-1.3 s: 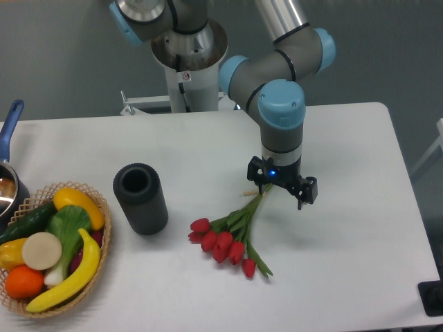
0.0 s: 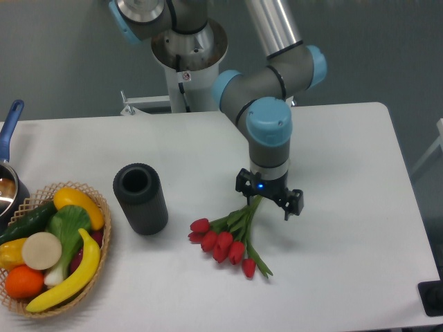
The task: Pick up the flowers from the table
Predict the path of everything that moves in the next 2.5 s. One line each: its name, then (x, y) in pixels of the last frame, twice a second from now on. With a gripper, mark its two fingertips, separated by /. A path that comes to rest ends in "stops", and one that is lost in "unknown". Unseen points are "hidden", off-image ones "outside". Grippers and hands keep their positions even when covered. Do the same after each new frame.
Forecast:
bunch of red tulips: (239, 221) (239, 221) (239, 221) (241, 220) (246, 219) (256, 219)
robot gripper: (248, 205)/(287, 220) (228, 205)/(261, 223) (230, 209)/(257, 224) (235, 212)/(255, 224) (242, 214)/(256, 222) (254, 216)/(264, 221)

